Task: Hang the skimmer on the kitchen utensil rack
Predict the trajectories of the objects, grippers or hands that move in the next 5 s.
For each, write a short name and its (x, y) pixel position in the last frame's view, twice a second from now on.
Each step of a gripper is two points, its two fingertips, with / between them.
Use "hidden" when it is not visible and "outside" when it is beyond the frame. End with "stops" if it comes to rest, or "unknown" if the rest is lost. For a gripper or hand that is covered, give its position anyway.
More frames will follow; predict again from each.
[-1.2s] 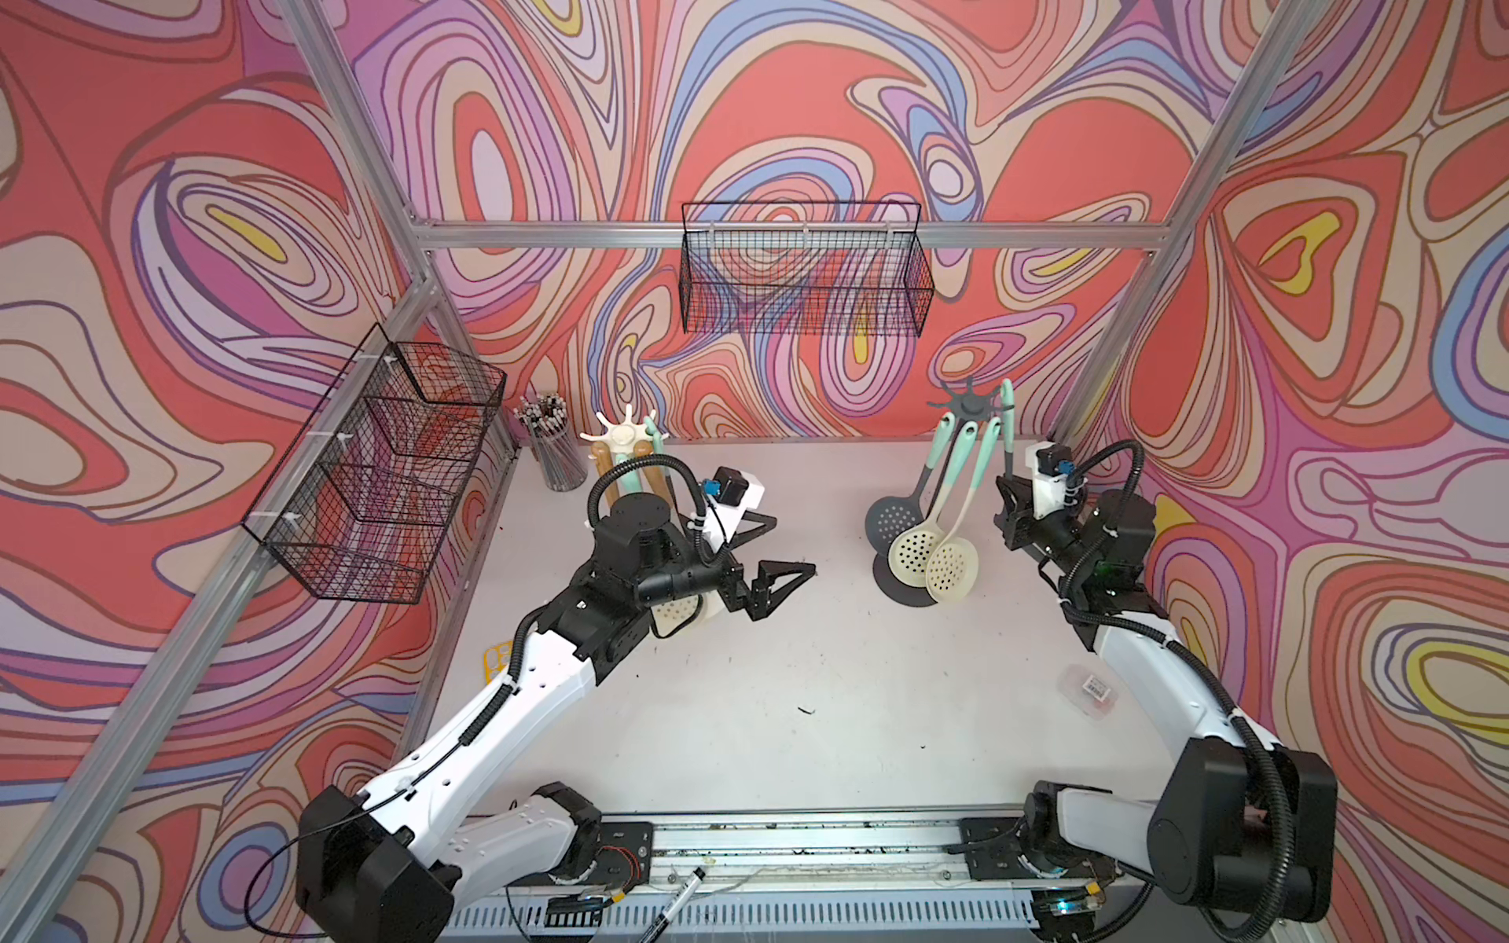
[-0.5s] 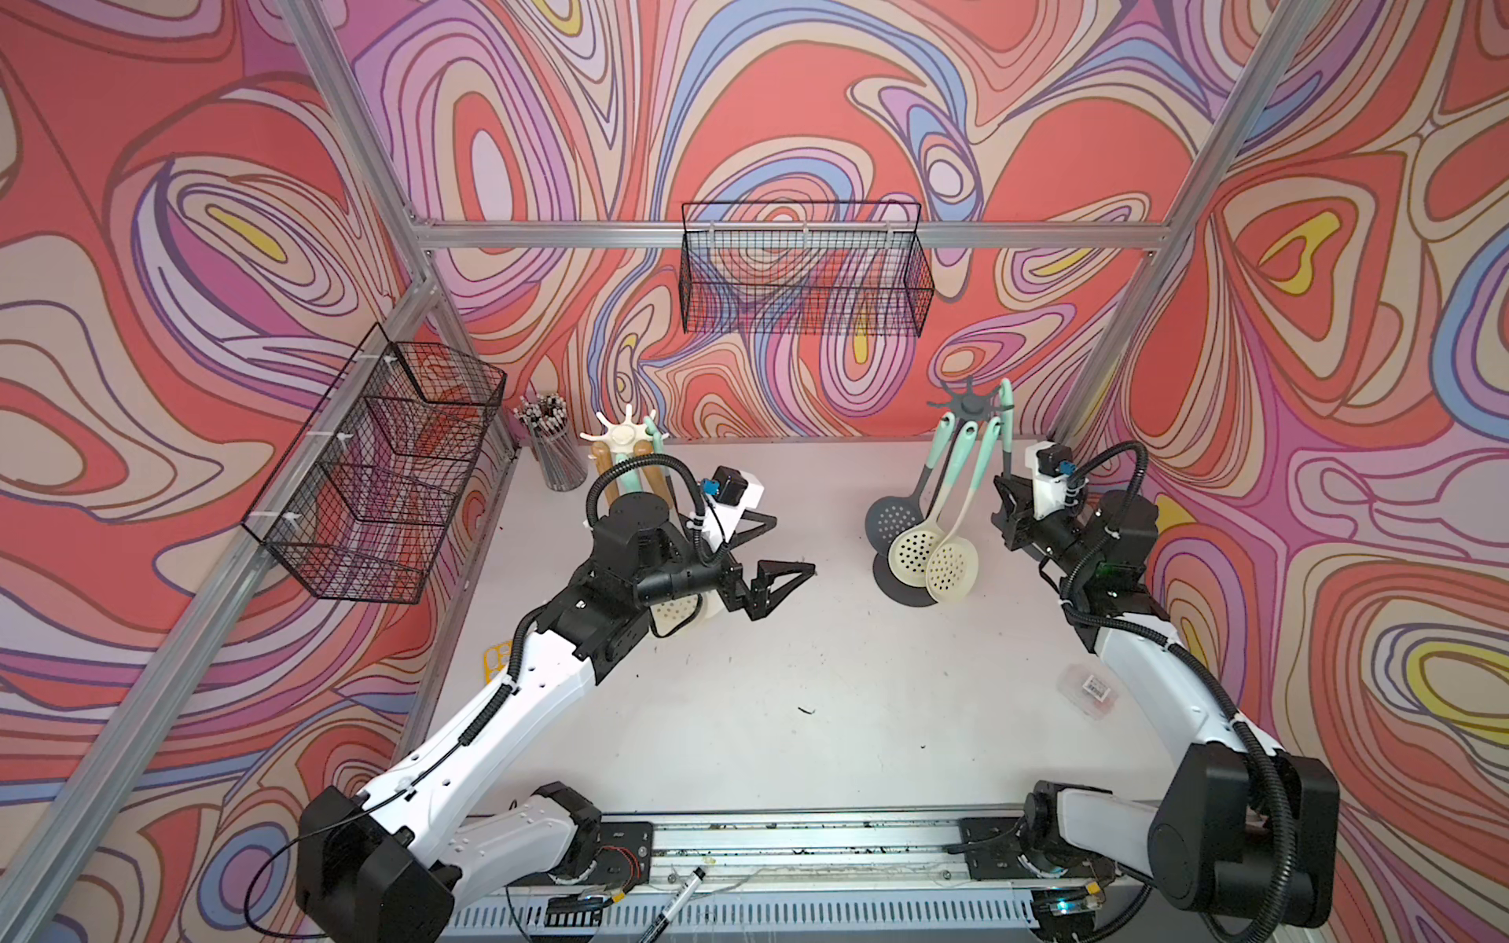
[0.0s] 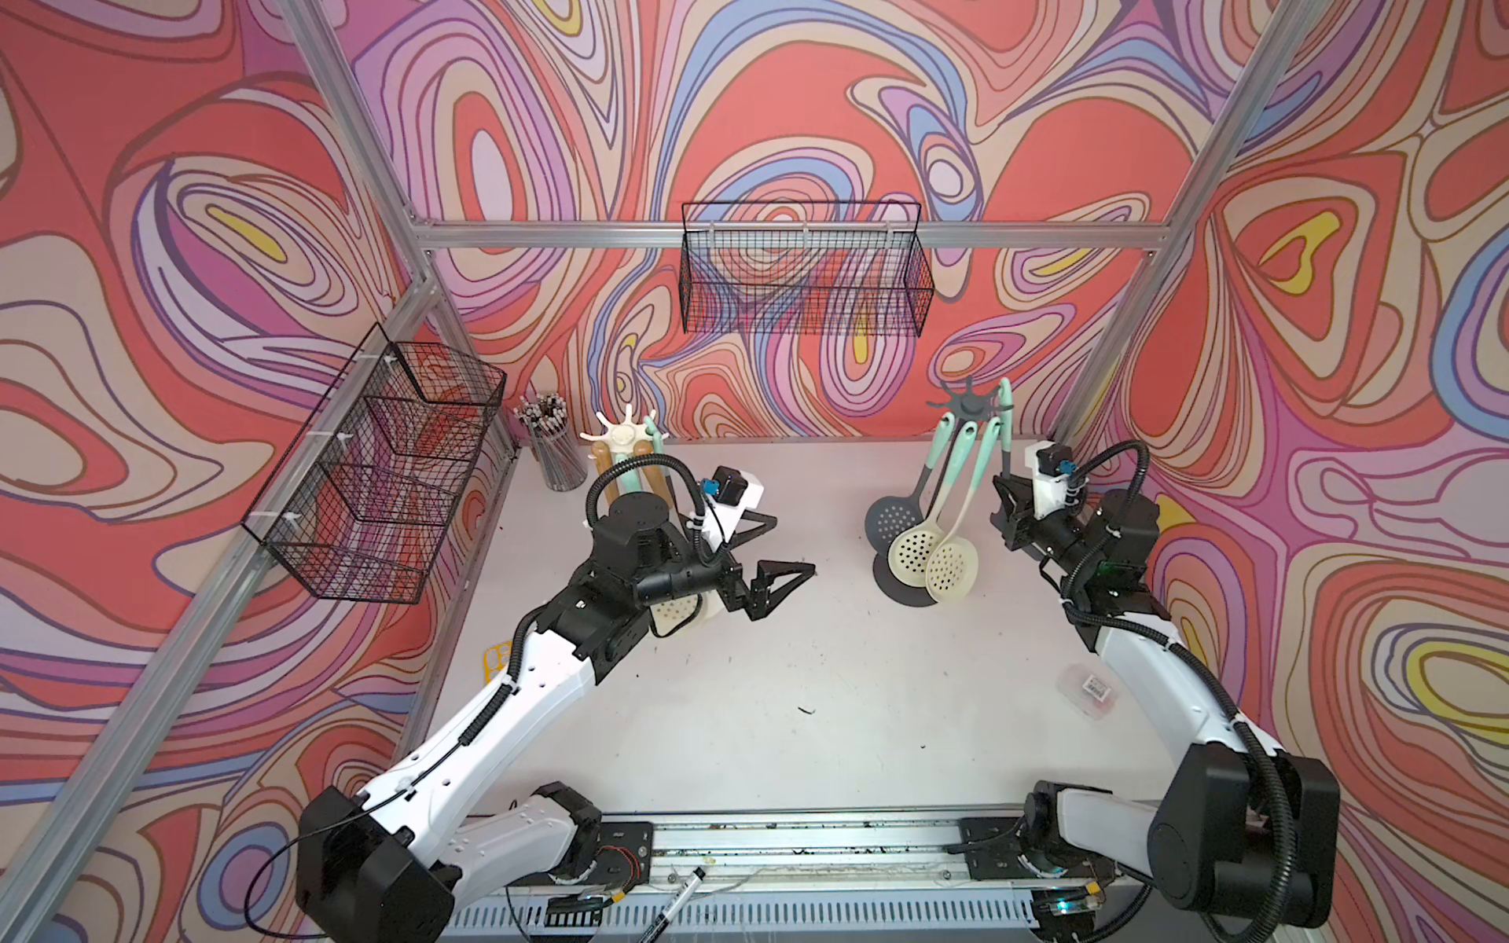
grey skimmer with mint handle: (1007, 460) (1005, 460) (1001, 463) (990, 468) (979, 469) stops
robot's left gripper: (776, 523)/(812, 570) (777, 523)/(812, 570) (779, 522)/(813, 570) (779, 524)/(813, 571) (748, 506)/(792, 555) (597, 502)/(675, 531) (524, 578)/(607, 575) (547, 608)/(622, 599) (528, 629)/(596, 602) (502, 645)/(561, 607) (524, 623)/(583, 598)
robot's right gripper: (995, 478)/(997, 477) (994, 478)/(996, 477) (991, 480)/(993, 479) (985, 482)/(991, 479) (977, 484)/(1012, 473) (988, 476)/(1045, 472) (1007, 485)/(1068, 489) (999, 546)/(1054, 559) (992, 556)/(1043, 571) stops

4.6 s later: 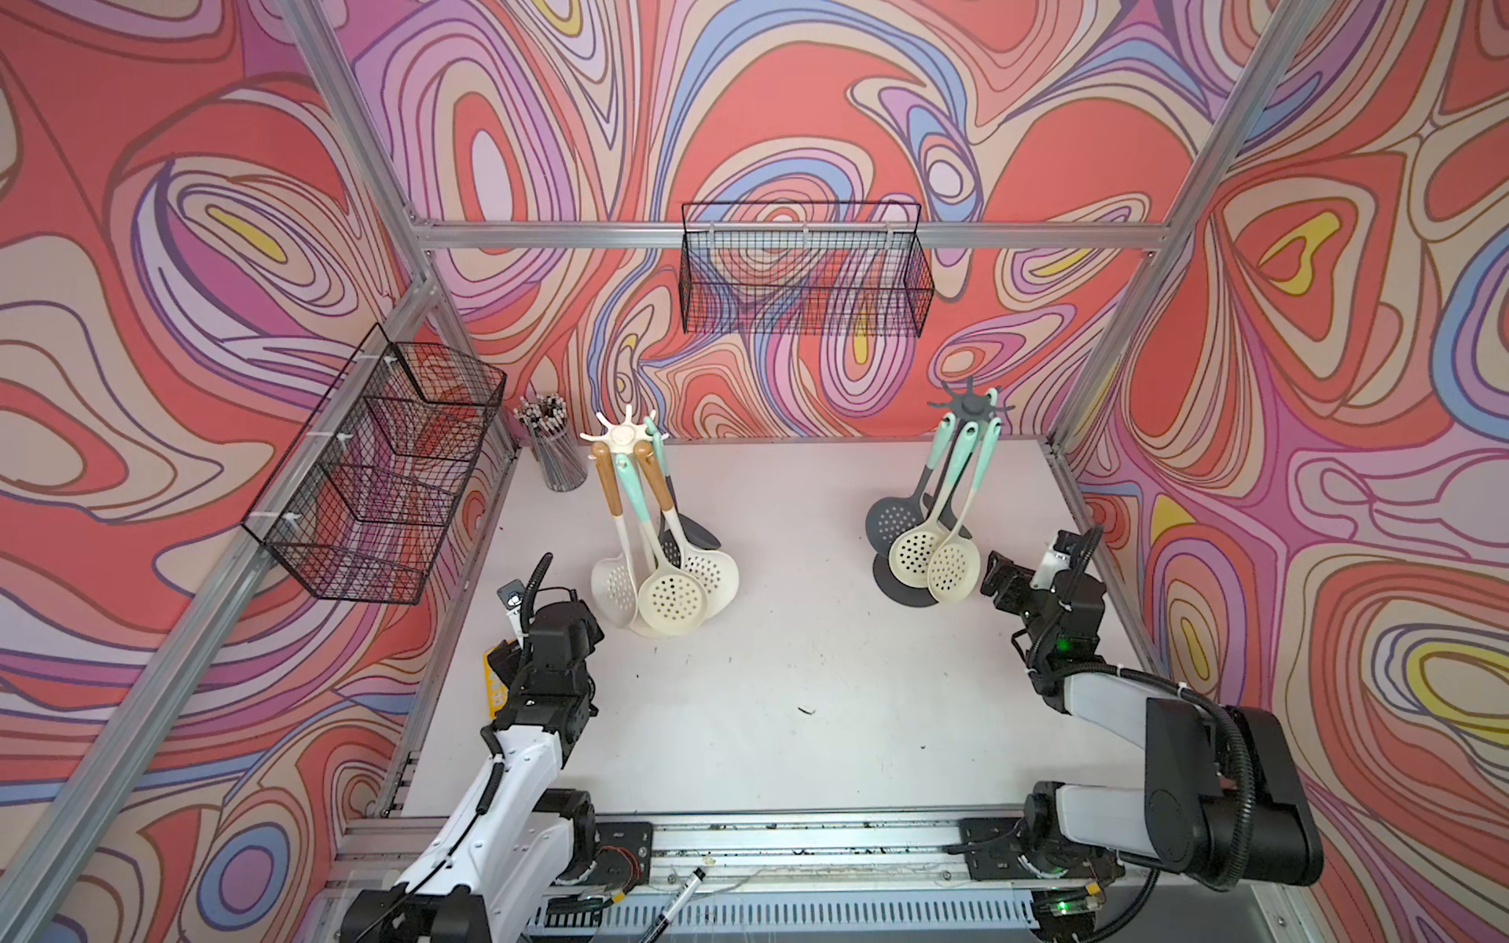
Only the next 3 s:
robot's left gripper: (506, 642)/(566, 606) (525, 620)/(584, 595) (548, 590)/(606, 575) (559, 583)/(617, 573) (568, 577)/(625, 571) stops
robot's right gripper: (991, 554)/(1042, 570) (987, 557)/(1036, 572) (987, 546)/(1036, 559) (969, 548)/(1017, 556) (956, 543)/(1008, 549) stops

